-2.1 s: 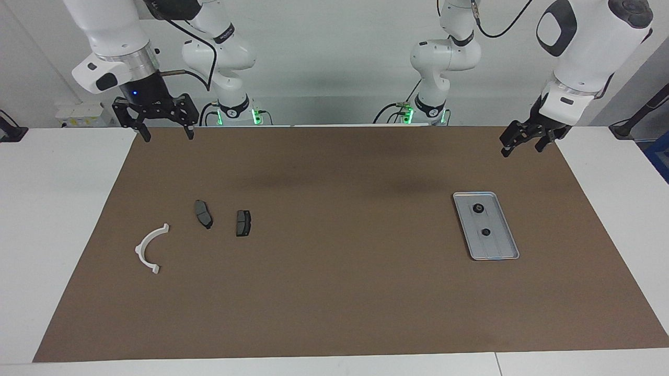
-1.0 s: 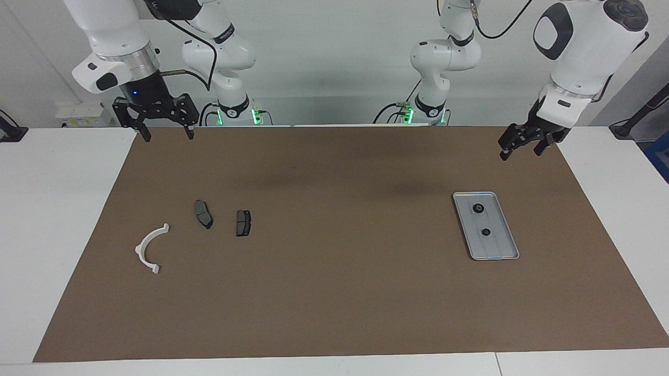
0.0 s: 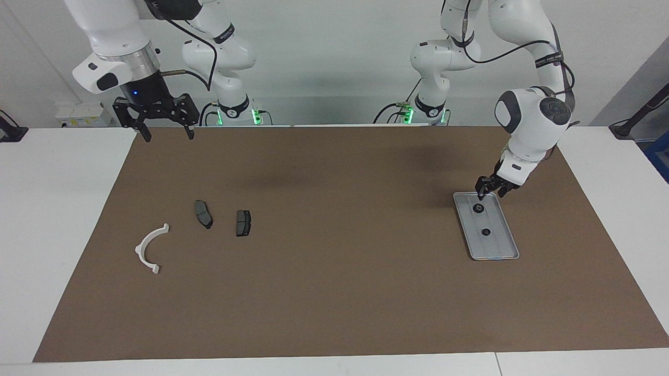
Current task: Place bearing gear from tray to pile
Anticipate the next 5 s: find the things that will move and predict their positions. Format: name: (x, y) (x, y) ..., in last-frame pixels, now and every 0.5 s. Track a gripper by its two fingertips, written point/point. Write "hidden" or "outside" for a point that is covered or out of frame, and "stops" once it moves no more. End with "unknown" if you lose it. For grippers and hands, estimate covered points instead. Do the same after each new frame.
larger black bearing gear: (478, 208) (478, 208) (478, 208) (478, 208) (474, 208) (459, 210) (398, 217) (357, 235) (362, 235) stops
robot's left gripper: (482, 199)/(501, 196) (475, 213)/(491, 210) (474, 214)/(490, 211) (474, 214)/(489, 211) (474, 213)/(484, 211) (458, 218)/(467, 215) (376, 226)/(385, 221) (360, 241)/(369, 235) (389, 247)/(410, 232) (478, 232)/(502, 224) (482, 238)/(495, 234)
robot's right gripper: (150, 139)/(190, 137) (152, 139)/(192, 137) (154, 136)/(194, 133) (157, 136)/(197, 133) (158, 136)/(198, 133) (163, 136)/(203, 132) (164, 136)/(204, 132) (164, 136)/(204, 132) (167, 135)/(207, 131) (201, 130)/(239, 129) (281, 154)/(314, 160)

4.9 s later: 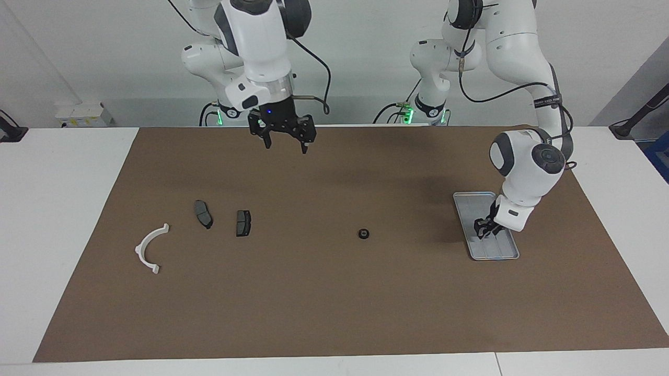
larger black bearing gear: (364, 233) (364, 233) (364, 233) (364, 233) (364, 233) (364, 233) (364, 233) (355, 235) (300, 226) (228, 235) (209, 259)
smaller black bearing gear: (486, 232) (486, 232) (486, 232) (486, 232) (486, 232) (492, 224) (494, 219) (488, 219) (441, 216) (381, 222) (357, 231)
robot's left gripper: (482, 238)/(495, 234) (484, 236)/(498, 232) (485, 235)/(495, 232) (485, 236)/(495, 233) (486, 235)/(492, 233) (492, 228)/(498, 226) (494, 221)/(501, 219) (491, 221)/(497, 219) (451, 222)/(457, 219) (367, 227)/(373, 224) (354, 235)/(360, 232)
robot's right gripper: (268, 146)/(301, 150) (320, 185)/(348, 193) (338, 210)/(365, 219) (344, 219)/(371, 228) (348, 223)/(375, 232) (349, 227)/(373, 235) (360, 232)/(370, 235) (358, 233)/(367, 237) (299, 222)/(311, 223) (202, 230)/(216, 228) (208, 259)/(220, 256)

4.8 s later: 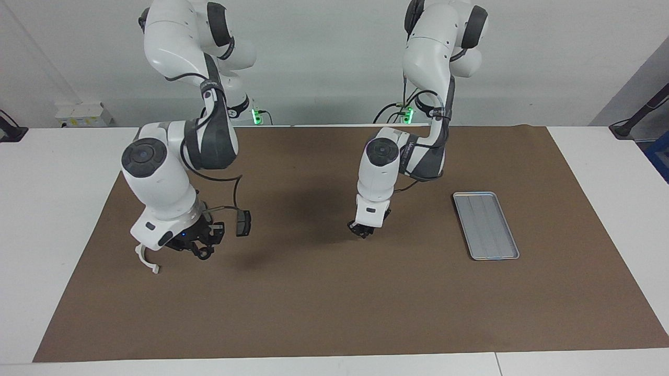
larger black bearing gear: (204, 254) (215, 264) (216, 268) stops
robot's left gripper: (364, 238)/(370, 234) (350, 233)/(356, 229) (353, 234)/(359, 230) (350, 238)/(369, 226) (426, 215)/(450, 198) (511, 156)/(538, 145) (520, 144)/(550, 136) (522, 153)/(551, 145) stops
robot's right gripper: (197, 251)/(210, 249) (211, 263)/(223, 261) (211, 269)/(222, 267) (212, 271)/(223, 269) (216, 265)/(237, 261) (269, 211)/(301, 215) (322, 192)/(351, 201) (343, 208)/(370, 217) (340, 218)/(366, 226) (341, 221)/(361, 228) (352, 226)/(358, 228)

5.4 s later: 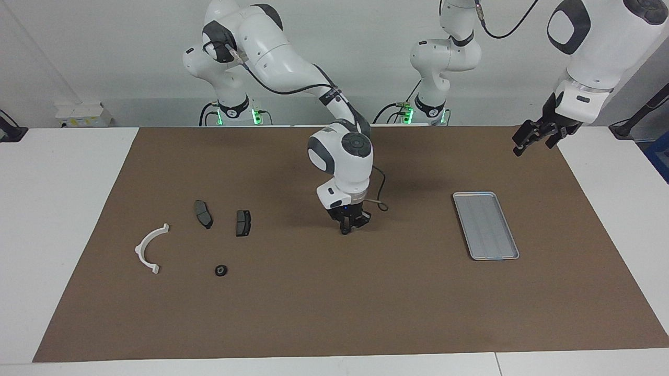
smaller black bearing gear: (346, 231) (242, 231) (191, 256) (189, 275) (193, 280) stops
robot's right gripper: (342, 228)/(349, 231) (240, 230)/(249, 230) (178, 255)/(187, 253) (187, 275)/(196, 274) (189, 278)/(198, 276) (186, 252)/(221, 245) (178, 186)/(218, 179) (158, 149)/(200, 145) (144, 140)/(184, 136) stops

